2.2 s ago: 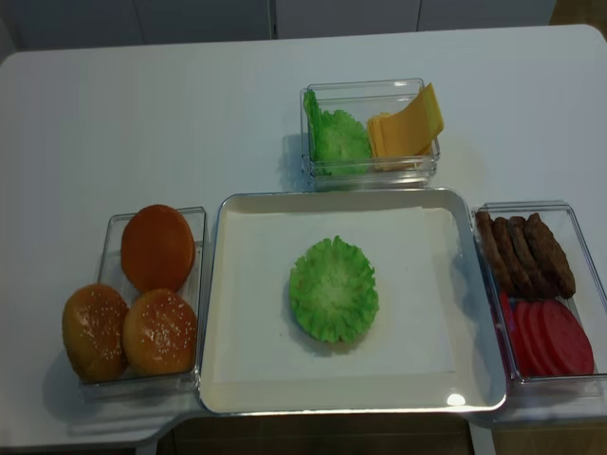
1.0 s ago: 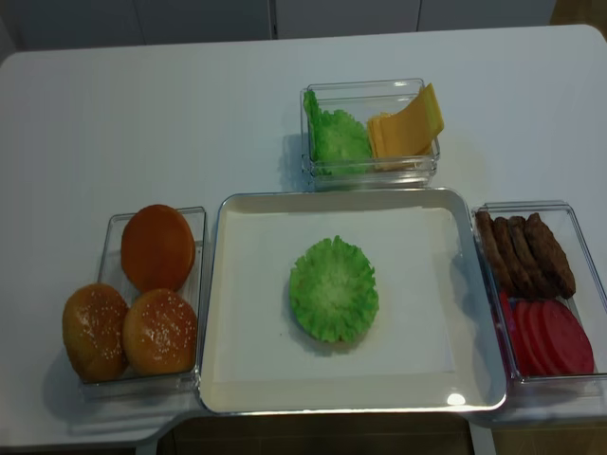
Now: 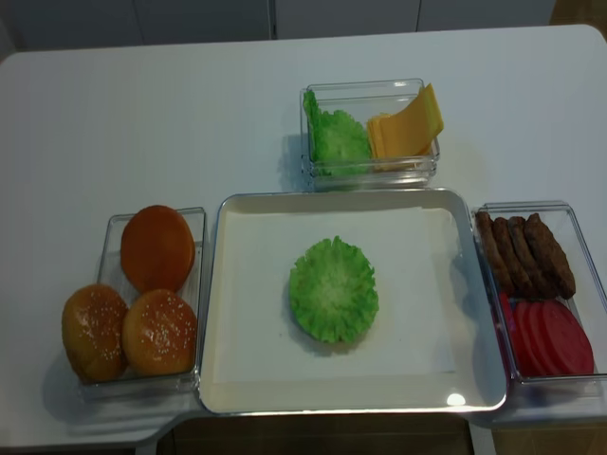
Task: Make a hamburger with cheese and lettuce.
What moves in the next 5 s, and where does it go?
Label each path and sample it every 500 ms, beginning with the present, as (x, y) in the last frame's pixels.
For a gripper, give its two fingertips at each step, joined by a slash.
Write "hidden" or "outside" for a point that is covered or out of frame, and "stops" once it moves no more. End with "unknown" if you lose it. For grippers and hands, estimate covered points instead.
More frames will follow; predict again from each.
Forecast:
black robot gripper: outside outside (569, 297)/(602, 285) (521, 324)/(552, 312) (512, 325)/(541, 312) (505, 324)/(532, 311) (504, 325)/(528, 312) (506, 326)/(526, 314) (507, 327)/(520, 318) (507, 327)/(516, 321) (507, 327)/(515, 321)

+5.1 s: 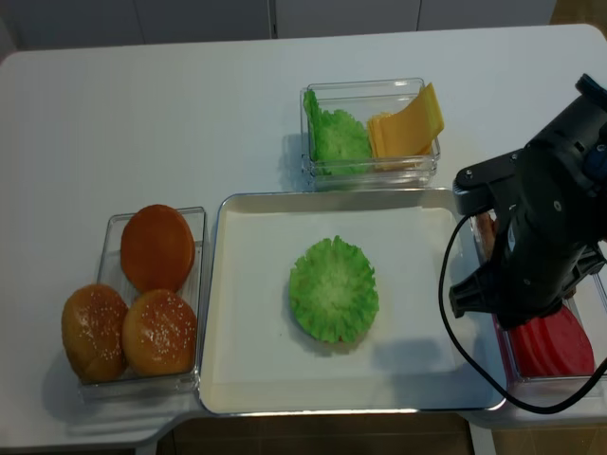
red tomato slice: (509, 323) (510, 322) (516, 323) (522, 297) (502, 254) (434, 243) (375, 249) (356, 258) (361, 258) (359, 266) (350, 271)
black robot gripper: (507, 327)/(515, 321) (509, 326)/(517, 320) (518, 313)/(529, 310) (527, 277)/(540, 276) (507, 234)/(520, 232) (436, 224)/(448, 222) (371, 235)/(381, 232) (349, 250)/(359, 246) (352, 252)/(362, 247) (347, 262)/(359, 254) (338, 271)/(367, 250)

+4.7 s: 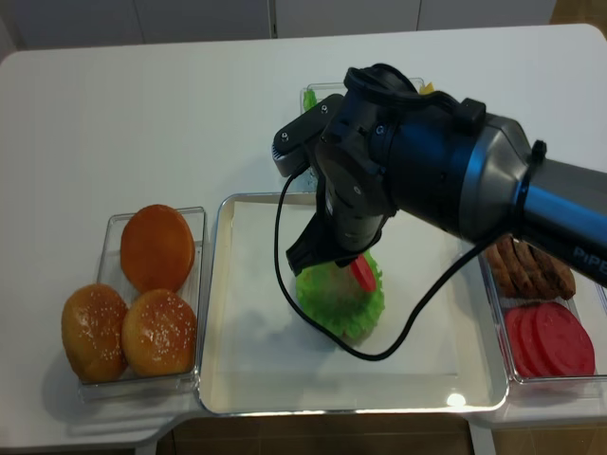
red tomato slice: (358, 267) (343, 275) (340, 282) stops
black robot gripper: (345, 264)/(358, 255) (332, 276)/(374, 247) (322, 289)/(382, 248) (381, 211)/(453, 182) outside outside outside outside outside outside outside

